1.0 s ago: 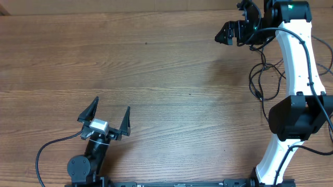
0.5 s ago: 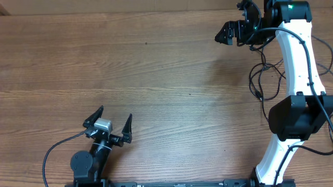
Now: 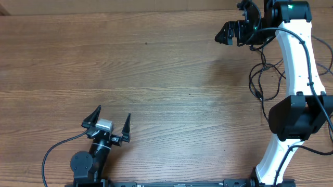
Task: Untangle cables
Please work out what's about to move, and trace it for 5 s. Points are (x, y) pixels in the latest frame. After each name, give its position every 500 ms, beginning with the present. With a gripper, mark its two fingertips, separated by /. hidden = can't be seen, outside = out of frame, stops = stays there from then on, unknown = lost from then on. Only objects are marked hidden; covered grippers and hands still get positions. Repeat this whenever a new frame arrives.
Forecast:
robot's left gripper: (101, 107)/(128, 114) (87, 109)/(116, 109) stops
robot's right gripper: (218, 40)/(238, 40) (218, 40)/(238, 40) (218, 40)/(238, 40) (218, 40)/(238, 40) (218, 40)/(238, 40) (223, 31)/(247, 27) (211, 34)/(238, 16) (209, 58)/(234, 38) (209, 93)/(234, 73) (217, 109)/(242, 93) (228, 109)/(253, 103)

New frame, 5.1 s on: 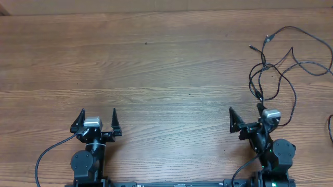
robot's right gripper: (232, 109)/(256, 105) (245, 104)/(270, 105) (247, 104)/(275, 104) (245, 105)/(275, 103) (247, 102)/(278, 101) (244, 105)/(273, 103) stops

